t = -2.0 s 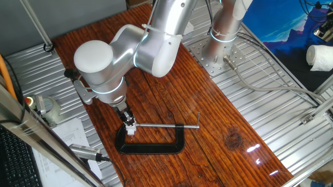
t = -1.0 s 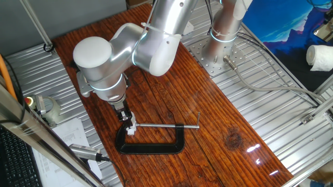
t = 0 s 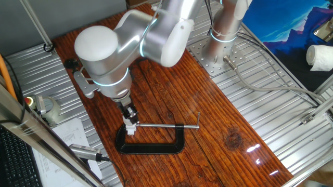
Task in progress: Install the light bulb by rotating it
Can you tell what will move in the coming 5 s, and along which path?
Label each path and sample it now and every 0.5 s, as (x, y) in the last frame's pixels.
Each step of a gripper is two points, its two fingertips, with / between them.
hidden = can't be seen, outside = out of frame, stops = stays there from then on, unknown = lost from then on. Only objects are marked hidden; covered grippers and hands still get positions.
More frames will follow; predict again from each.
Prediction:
gripper: (135, 121)/(127, 110) (136, 120)/(127, 110) (137, 117)/(129, 111) (137, 118)/(130, 112) (137, 118)/(129, 113) (137, 118)/(129, 113) (139, 116)/(128, 112) (138, 114)/(128, 114) (139, 112)/(128, 114) (138, 112)/(129, 114) (135, 113)/(132, 113)

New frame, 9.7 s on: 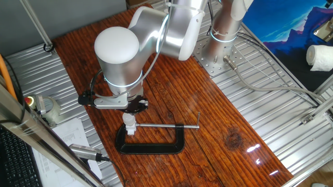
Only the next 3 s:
gripper: (133, 113)/(133, 113) (133, 112)/(133, 112) (127, 105)/(127, 105) (123, 98)/(123, 98) (118, 89)/(118, 89) (112, 79)/(112, 79) (111, 76)/(111, 76)

